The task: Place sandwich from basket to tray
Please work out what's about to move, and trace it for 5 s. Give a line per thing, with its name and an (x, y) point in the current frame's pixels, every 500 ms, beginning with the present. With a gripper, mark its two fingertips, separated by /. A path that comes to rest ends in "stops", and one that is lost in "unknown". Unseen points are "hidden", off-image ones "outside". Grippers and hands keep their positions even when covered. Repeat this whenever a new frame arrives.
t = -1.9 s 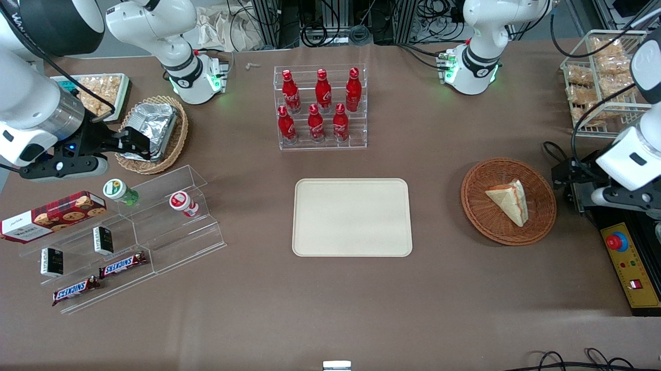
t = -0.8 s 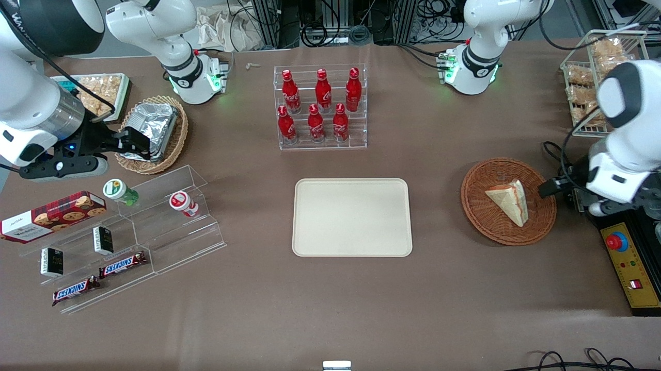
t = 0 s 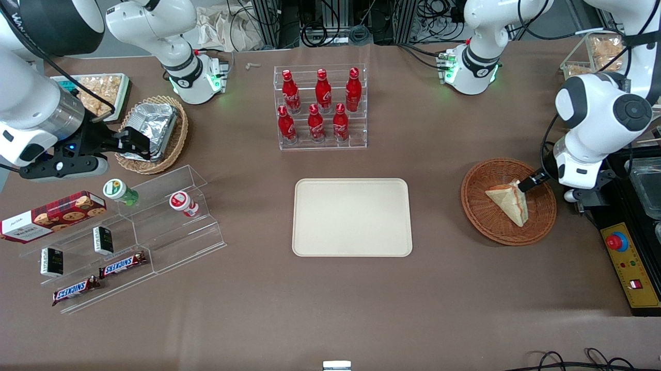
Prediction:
wrapped triangular sandwich: (510, 201) (510, 201) (510, 201) (510, 201) (510, 201) (510, 201) (512, 205) (524, 203) (545, 188) (534, 172) (492, 163)
gripper: (521, 190)/(544, 175) (517, 194)/(536, 178) (514, 198)/(532, 181) (511, 198)/(528, 182) (498, 201)/(515, 185) (495, 203)/(511, 188) (499, 202)/(507, 195) (513, 198)/(517, 195) (545, 179)/(551, 175) (527, 155)/(534, 152) (483, 146)/(491, 145)

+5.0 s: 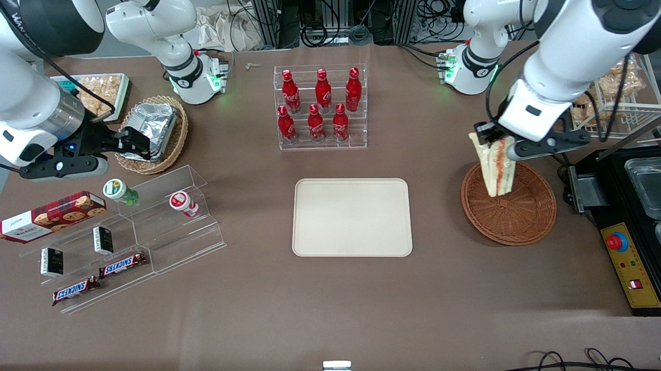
wrapped triangular sandwich: (496, 163) (457, 165) (427, 176) (410, 183) (398, 191) (388, 205) (382, 216) (387, 222) stops
gripper: (486, 147)/(495, 145) (450, 147)/(459, 145) (417, 155)/(425, 154) (403, 158)/(411, 157) (392, 166)/(400, 165) (383, 178)/(390, 178) (380, 194)/(387, 195) (387, 206)/(393, 207) (384, 211)/(398, 212) (376, 214)/(405, 213) (393, 217)/(426, 212)

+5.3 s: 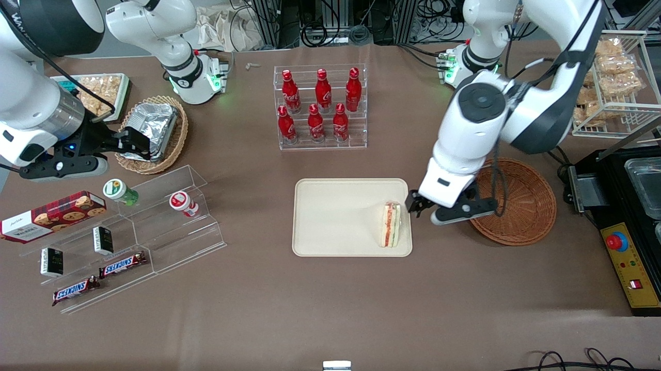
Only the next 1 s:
gripper: (416, 216)/(450, 208) (490, 174)/(531, 172) (553, 148)/(596, 154)

